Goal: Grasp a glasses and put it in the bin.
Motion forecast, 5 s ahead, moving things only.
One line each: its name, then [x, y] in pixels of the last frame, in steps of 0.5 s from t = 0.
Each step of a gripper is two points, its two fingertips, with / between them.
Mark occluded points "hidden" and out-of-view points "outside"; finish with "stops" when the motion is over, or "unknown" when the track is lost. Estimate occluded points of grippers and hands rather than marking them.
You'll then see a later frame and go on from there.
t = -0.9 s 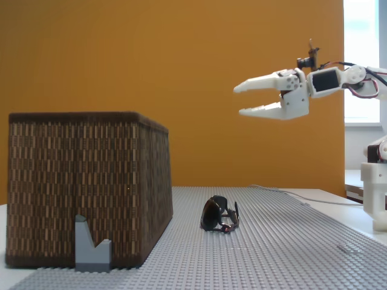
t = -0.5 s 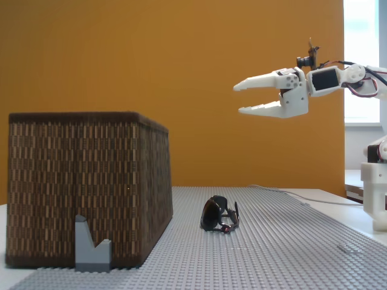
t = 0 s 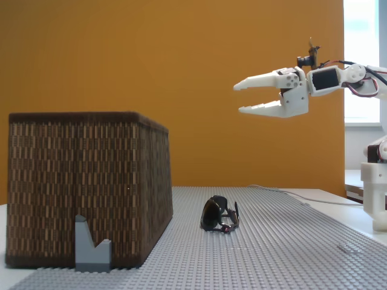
dark sunglasses: [220, 214] [220, 214] [220, 214] [220, 212] [220, 205] [212, 151] [188, 89] hidden hidden hidden hidden
gripper: [237, 107]/[234, 89] [222, 134]/[213, 118] [220, 187]/[202, 178] [219, 214]/[197, 207] [209, 210]/[209, 210] [201, 131]/[201, 131] [192, 67]/[192, 67] [142, 84]/[142, 84] [129, 116]/[120, 97] [152, 86]/[143, 64] [210, 34]/[204, 12]

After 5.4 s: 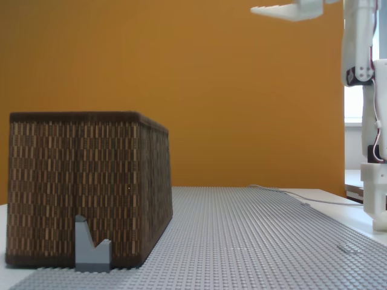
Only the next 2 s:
gripper: [250, 7]/outside outside [261, 30]/[259, 10] [258, 52]/[254, 33] [257, 54]/[254, 36]

